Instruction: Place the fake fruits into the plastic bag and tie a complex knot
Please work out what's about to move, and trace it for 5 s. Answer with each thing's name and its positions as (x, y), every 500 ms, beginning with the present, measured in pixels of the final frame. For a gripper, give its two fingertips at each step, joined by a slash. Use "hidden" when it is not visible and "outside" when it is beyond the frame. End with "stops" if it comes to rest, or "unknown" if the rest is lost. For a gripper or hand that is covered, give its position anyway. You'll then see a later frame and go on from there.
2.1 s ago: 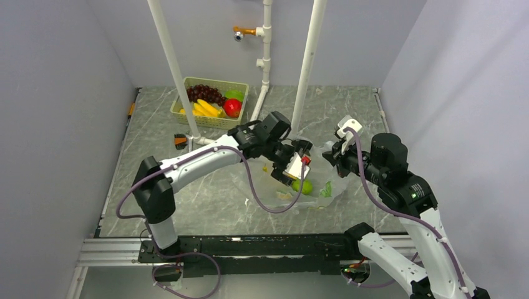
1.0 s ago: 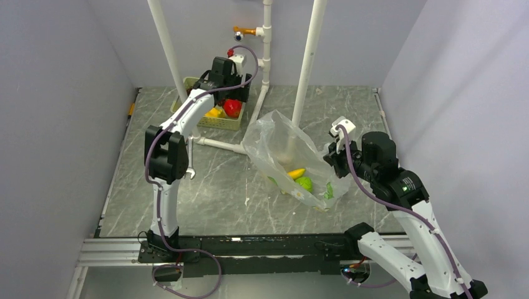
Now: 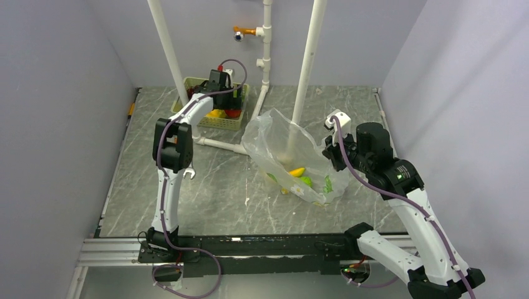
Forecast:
translucent printed plastic bag: (293, 159) (293, 159) (292, 160) (292, 162) (293, 163) (294, 165) (295, 166) (294, 164) (282, 162) (276, 183) (273, 189)
red fake apple: (233, 109) (232, 108) (248, 81) (273, 117) (298, 154) (317, 183) (317, 189) (315, 189) (301, 187) (289, 190) (286, 190)
round green fake fruit: (303, 184) (303, 184) (303, 184) (303, 184) (302, 184) (301, 183) (300, 183) (298, 184) (281, 185) (267, 193) (264, 195)
single yellow fake banana: (293, 173) (292, 173) (292, 173) (291, 173) (291, 173) (291, 173) (291, 173) (288, 174) (266, 175) (257, 184) (256, 185)
robot's left gripper: (224, 108)/(242, 108) (223, 107)/(237, 107) (237, 79)/(251, 86) (266, 112)/(267, 137) (302, 161)/(292, 179) (315, 152)/(305, 177) (279, 117)/(280, 150) (267, 124)/(269, 152) (267, 125)/(267, 125) (227, 176)/(227, 176) (218, 198)/(218, 198)
robot's right gripper: (324, 152)/(324, 152) (324, 151)/(325, 150) (326, 151)/(326, 150) (326, 149)/(326, 149) (324, 150)/(324, 149) (322, 153)/(322, 152) (322, 153)/(322, 153) (319, 154)/(320, 154) (317, 147)/(318, 146) (315, 158)/(316, 158) (310, 174)/(310, 173)

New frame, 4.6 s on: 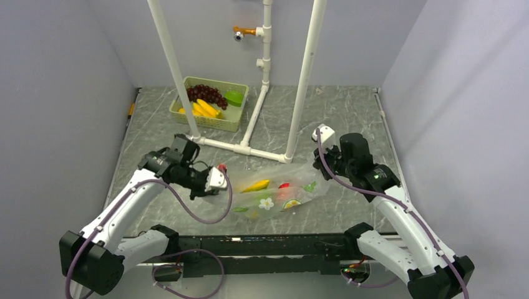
translucent printed plastic bag: (275, 191) (272, 188) (269, 185) (265, 182) (265, 182) (264, 182) (264, 182) (264, 180) (264, 178) stops
single yellow fake banana: (255, 187) (256, 184) (257, 181) (258, 178) (258, 178) (258, 179) (259, 179) (258, 178) (258, 178) stops
robot's left gripper: (220, 195)/(220, 195) (218, 196)/(218, 196) (224, 170)/(223, 180) (244, 123)/(243, 153) (286, 132)/(283, 158) (283, 146)/(283, 151) (269, 145)/(269, 145) (279, 127)/(278, 140) (301, 127)/(297, 148) (293, 135)/(293, 135) (295, 129)/(294, 131)
robot's right gripper: (314, 164)/(315, 164) (310, 176)/(311, 176) (308, 158)/(311, 153) (300, 158)/(306, 150) (292, 160)/(306, 139) (291, 151)/(305, 130) (312, 158)/(332, 137) (313, 161)/(314, 160) (305, 146)/(305, 146) (297, 148)/(308, 128) (290, 152)/(302, 132)

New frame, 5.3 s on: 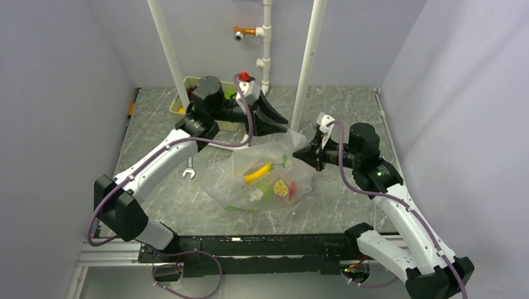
translucent printed plastic bag: (260, 174) (260, 174) (260, 173) (263, 174) (264, 174) (264, 175) (264, 176) (268, 177) (279, 184) (273, 183) (271, 182)
robot's left gripper: (287, 122)/(286, 129) (290, 122)/(285, 155) (301, 134)/(300, 146) (284, 123)/(284, 123) (293, 134)/(293, 134) (298, 130)/(298, 130) (271, 139)/(266, 169) (262, 158)/(262, 158) (262, 184)/(262, 184) (259, 161)/(259, 180) (278, 138)/(279, 158)
robot's right gripper: (293, 153)/(293, 153) (292, 152)/(292, 151) (292, 151)/(292, 151) (298, 167)/(300, 165) (291, 155)/(304, 131) (282, 154)/(283, 153) (284, 161)/(284, 160) (286, 154)/(286, 153) (286, 168)/(286, 167) (286, 162)/(286, 162) (280, 165)/(280, 165)

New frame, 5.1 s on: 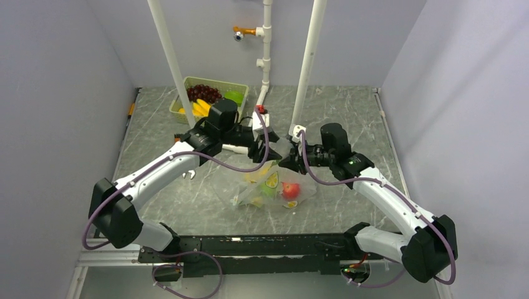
translucent printed plastic bag: (271, 182) (271, 182) (271, 183) (271, 183) (272, 184) (270, 182) (262, 177) (260, 182) (264, 181) stops
robot's left gripper: (281, 142)/(282, 157) (283, 145)/(283, 145) (254, 139)/(256, 153) (237, 176)/(235, 187) (244, 177)/(236, 189) (245, 181)/(245, 181) (229, 141)/(229, 141) (220, 134)/(225, 160) (243, 157)/(246, 180) (240, 150)/(240, 150) (223, 216)/(223, 216)
robot's right gripper: (279, 164)/(279, 163) (271, 161)/(280, 143) (275, 166)/(276, 165) (271, 172)/(271, 172) (271, 174)/(272, 174) (272, 175)/(272, 175) (276, 176)/(276, 176) (278, 178)/(278, 177) (277, 176)/(277, 176) (285, 173)/(285, 172) (287, 177)/(287, 177)

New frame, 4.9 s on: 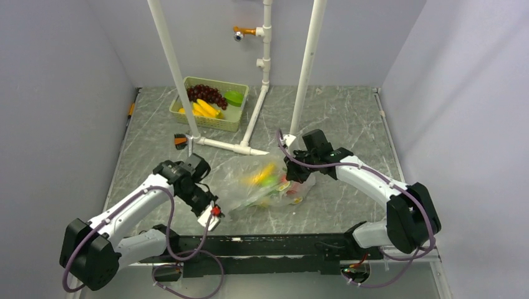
translucent printed plastic bag: (266, 183) (270, 179) (274, 174) (273, 176) (271, 177) (273, 177) (273, 176) (273, 178) stops
red fake apple: (290, 183) (292, 184) (295, 186) (294, 186) (295, 187) (298, 189) (300, 190) stops
robot's left gripper: (223, 217)/(223, 217) (240, 186)/(240, 186) (249, 169)/(249, 169) (249, 158)/(249, 158) (245, 146)/(245, 146) (228, 147)/(230, 172) (243, 170)/(243, 170) (254, 159)/(254, 159) (234, 133)/(239, 152) (255, 149)/(256, 165) (247, 151)/(247, 151)
robot's right gripper: (287, 178)/(288, 178) (286, 173)/(298, 155) (277, 166)/(285, 137) (241, 171)/(244, 143) (241, 173)/(241, 172) (247, 178)/(247, 178) (245, 182)/(245, 165) (239, 178)/(240, 169) (243, 176)/(243, 176) (244, 180)/(244, 178) (248, 180)/(247, 176)

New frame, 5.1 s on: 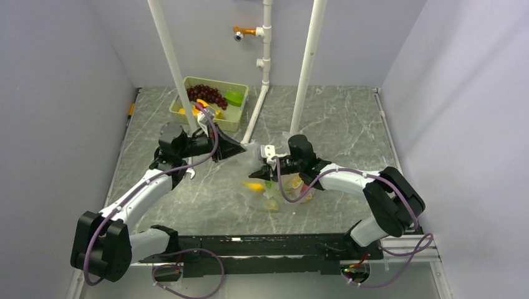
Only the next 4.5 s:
robot's left gripper: (245, 147)/(245, 147) (248, 134)/(251, 156) (254, 146)/(254, 151) (243, 140)/(243, 140) (232, 132)/(234, 139) (227, 127)/(234, 149) (226, 144)/(231, 168) (238, 151)/(244, 176) (247, 149)/(259, 170) (263, 168)/(263, 168)
robot's right gripper: (249, 177)/(249, 175) (251, 181)/(251, 180) (251, 181)/(251, 180) (248, 178)/(248, 177) (255, 191)/(254, 181) (248, 179)/(248, 153) (251, 166)/(253, 137) (300, 149)/(314, 127) (297, 157)/(306, 142) (294, 152)/(294, 152)

